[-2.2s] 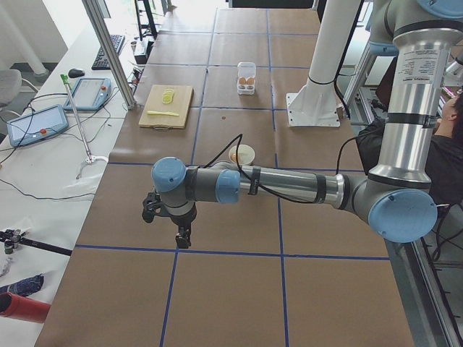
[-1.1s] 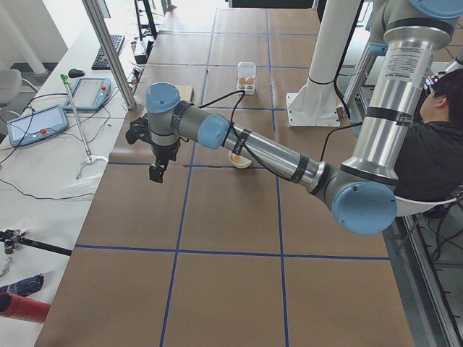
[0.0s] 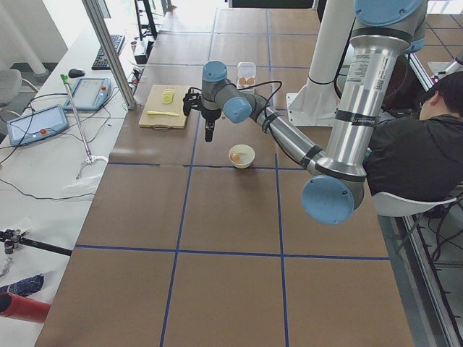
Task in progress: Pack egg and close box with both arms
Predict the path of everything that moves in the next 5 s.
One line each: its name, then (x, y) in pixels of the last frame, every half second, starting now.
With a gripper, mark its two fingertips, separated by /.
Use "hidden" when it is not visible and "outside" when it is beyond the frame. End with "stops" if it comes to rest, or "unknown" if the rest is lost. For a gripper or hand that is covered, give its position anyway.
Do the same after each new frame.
robot's left gripper: (209, 141)/(211, 125) (231, 148)/(229, 133) (235, 155)/(232, 139) (239, 159)/(237, 144) (242, 160)/(239, 147) (242, 162)/(239, 149) (240, 164)/(238, 151) (240, 165)/(238, 153) stops

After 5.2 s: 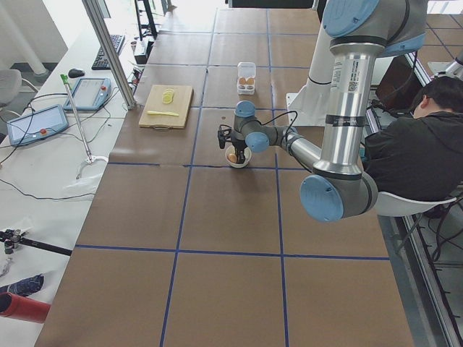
brown egg: (232, 158) (230, 157) (230, 157) (230, 157) (229, 157) (227, 157) (227, 155) (228, 150) (229, 130) (232, 100) (235, 88)
robot's left gripper: (239, 165)/(237, 156) (238, 159)/(237, 158) (238, 160)/(237, 154) (237, 163)/(235, 151) (233, 165)/(231, 153) (231, 165)/(229, 154) (228, 164)/(226, 155) (228, 160)/(226, 150) (232, 144)/(230, 134) (234, 105)/(233, 94) (242, 90)/(242, 78)

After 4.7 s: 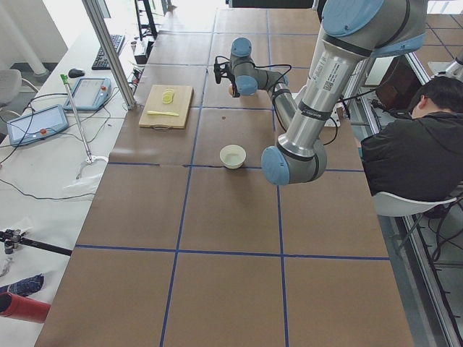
brown egg: (232, 90) (236, 87) (239, 85) (242, 82) hidden hidden hidden hidden hidden (242, 85) (242, 85)
robot's left gripper: (235, 97)/(234, 86) (244, 88)/(244, 77) (244, 86)/(244, 75) (247, 86)/(247, 75) (247, 85)/(247, 72) (234, 86)/(235, 70) (221, 93)/(222, 77) (195, 98)/(198, 81) (173, 110)/(181, 93) (167, 113)/(176, 97) (166, 122)/(177, 107)
robot's right gripper: (228, 5)/(228, 1) (228, 5)/(229, 1) (228, 5)/(229, 1) (228, 5)/(228, 1) (228, 4)/(228, 1) (226, 4)/(227, 1) (226, 12)/(227, 8) (234, 32)/(234, 29) (243, 52)/(243, 52) (248, 64)/(248, 64) (247, 73)/(247, 73)

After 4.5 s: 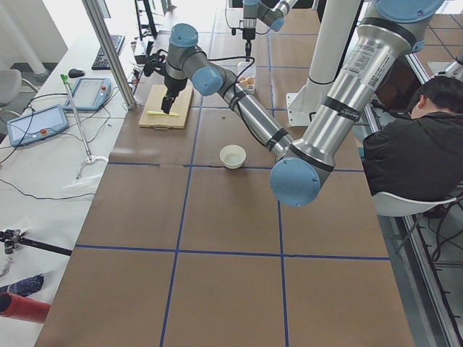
robot's left gripper: (167, 114)/(176, 98) (167, 122)/(177, 107) (170, 140)/(180, 124) (165, 180)/(178, 163) (171, 216)/(183, 195) (178, 229)/(188, 207) (183, 248)/(194, 224) (183, 258)/(195, 234) (190, 268)/(200, 242) (195, 263)/(202, 237) (195, 260)/(201, 234)
robot's right gripper: (248, 65)/(248, 65) (247, 74)/(247, 74) (241, 79)/(241, 79) (227, 68)/(229, 67) (206, 28)/(210, 28) (211, 14)/(211, 10) (223, 4)/outside (228, 3)/outside (230, 4)/outside (228, 4)/outside (226, 3)/outside

